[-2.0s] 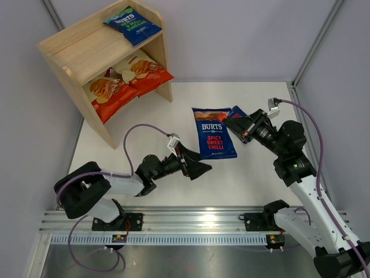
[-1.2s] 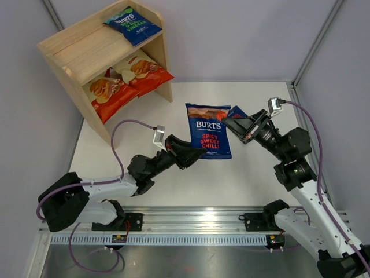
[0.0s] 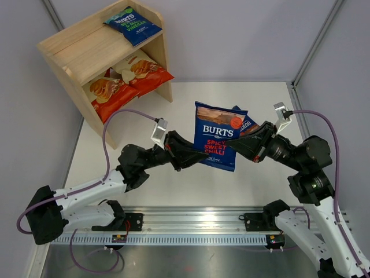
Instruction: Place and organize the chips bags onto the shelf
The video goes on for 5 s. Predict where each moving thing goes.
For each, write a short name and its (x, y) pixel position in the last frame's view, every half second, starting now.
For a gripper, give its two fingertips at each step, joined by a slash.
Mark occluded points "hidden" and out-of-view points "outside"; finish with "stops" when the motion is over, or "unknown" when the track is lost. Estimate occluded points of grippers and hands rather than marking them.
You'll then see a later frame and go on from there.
blue sweet chilli chips bag: (218, 136) (166, 63) (99, 16) (97, 27) (97, 39) (99, 44) stops
robot's left gripper: (209, 151)/(209, 153) (178, 95)/(180, 96) (107, 35)/(109, 33) (103, 45)/(104, 43) (102, 47)/(104, 43) (98, 51)/(106, 39) (96, 56)/(101, 52) (100, 54)/(104, 50) (93, 55)/(106, 45) (81, 55)/(100, 43) (87, 78)/(108, 72)
robot's right gripper: (226, 140)/(226, 139) (236, 133)/(249, 130) (236, 138)/(250, 137) (235, 141)/(249, 140) (235, 142)/(248, 140) (235, 143)/(248, 141) (236, 143)/(249, 141) (236, 143)/(249, 141) (231, 141)/(245, 141) (229, 134)/(246, 141) (256, 128)/(268, 141)

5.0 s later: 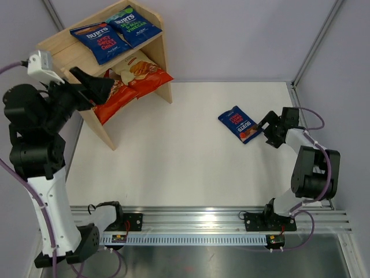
blue sweet chilli chips bag: (240, 125) (240, 125) (239, 125) (235, 126) (227, 129) (218, 133) (199, 129) (189, 131) (183, 134) (179, 135) (181, 138)
robot's left gripper: (91, 84)/(112, 78) (136, 146)/(152, 147) (145, 154)/(158, 160) (146, 155)/(159, 161) (144, 153)/(159, 158) (149, 156)/(162, 154) (165, 155)/(173, 147) (174, 142)/(176, 135) (179, 137)/(179, 132) (175, 133)/(175, 133) (178, 139)/(178, 141)
robot's right gripper: (255, 129)/(267, 141) (253, 120)/(265, 129) (243, 117)/(256, 120) (241, 124)/(245, 125) (240, 133)/(240, 133) (223, 128)/(223, 128) (208, 123)/(208, 123) (198, 120)/(198, 120) (187, 128)/(187, 128) (188, 133)/(192, 131) (189, 132)/(194, 132)

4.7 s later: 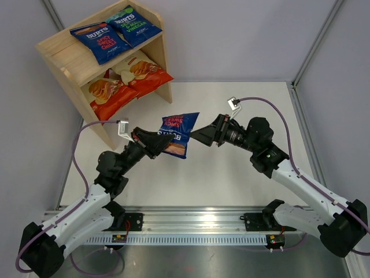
blue sweet chilli chips bag: (177, 134) (185, 142) (192, 148) (197, 153) (195, 152) (189, 142) (156, 94) (90, 32) (59, 37) (51, 42) (54, 47)
robot's left gripper: (173, 133)/(174, 134) (183, 146)/(184, 149) (177, 137)/(187, 152) (191, 154)/(191, 173) (191, 162)/(191, 164) (184, 156)/(184, 157) (167, 118)/(168, 119) (101, 41)/(102, 40) (64, 49)/(65, 47) (59, 53)/(59, 50) (61, 53)/(61, 50)
robot's right gripper: (190, 134)/(198, 132) (188, 128)/(190, 129) (193, 130)/(193, 130) (195, 141)/(195, 141) (193, 136)/(193, 135) (192, 128)/(193, 122) (217, 102)/(237, 96) (228, 111)/(249, 108) (237, 118)/(258, 115) (235, 120)/(256, 117) (237, 122)/(258, 118)

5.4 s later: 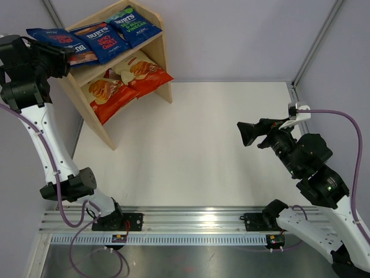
robot's left gripper: (71, 57)/(72, 49) (60, 57)/(63, 46) (45, 60)/(46, 55) (44, 58)/(46, 53) (35, 38)/(36, 35) (45, 44)/(45, 43) (37, 48)/(39, 42) (25, 51)/(38, 30) (94, 110)/(115, 104) (111, 143)/(132, 143) (115, 148)/(135, 149)
robot's right gripper: (239, 122)/(260, 119) (239, 122)/(260, 119) (237, 122)/(259, 119) (236, 122)/(257, 119) (233, 122)/(255, 118) (233, 122)/(254, 118) (233, 122)/(254, 119) (230, 123)/(252, 120) (240, 125)/(263, 123) (243, 131)/(267, 130) (242, 141)/(264, 141)

